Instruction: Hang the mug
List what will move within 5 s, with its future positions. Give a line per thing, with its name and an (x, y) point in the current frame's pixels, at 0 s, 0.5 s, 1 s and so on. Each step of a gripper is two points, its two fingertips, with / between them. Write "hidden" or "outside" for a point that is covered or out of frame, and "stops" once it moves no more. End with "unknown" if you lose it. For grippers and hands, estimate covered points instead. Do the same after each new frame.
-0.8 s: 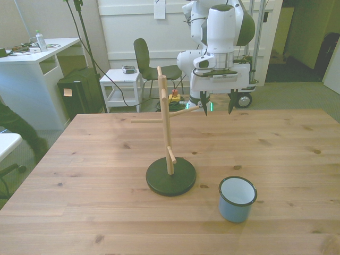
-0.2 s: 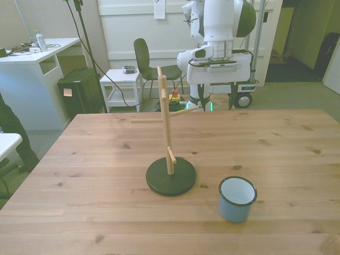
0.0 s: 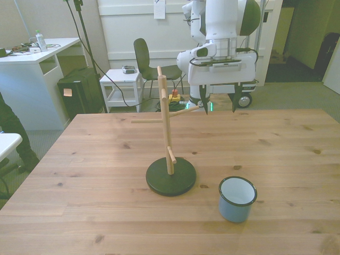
blue enamel mug: (237, 199) (237, 199) (237, 199) (237, 199) (237, 199) (237, 199) (237, 199) (237, 199) (238, 199) (242, 196) (251, 174)
gripper: (208, 112)/(232, 110) (226, 123)/(254, 121) (234, 138)/(266, 136) (233, 157)/(266, 156) (233, 173)/(267, 172) (237, 185)/(270, 184) (241, 192)/(273, 190) (245, 192)/(269, 191) (248, 196)/(261, 196) (254, 196)/(255, 196) (272, 166)/(272, 166)

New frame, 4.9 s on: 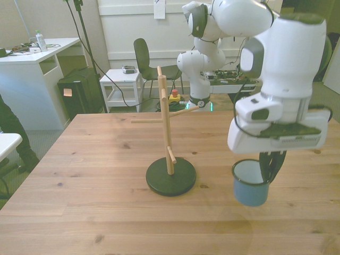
blue enamel mug: (251, 183) (250, 139) (237, 119) (226, 119) (215, 119) (206, 118) (204, 114) (195, 110) (180, 107) (181, 109) (186, 126)
gripper: (266, 179)/(266, 179) (272, 128)/(272, 128) (251, 116)/(251, 116) (240, 115)/(240, 115) (230, 115)/(230, 115) (221, 114)/(221, 114) (221, 111)/(221, 111) (212, 104)/(212, 104) (196, 104)/(196, 104) (197, 106)/(197, 106) (198, 104)/(207, 103)

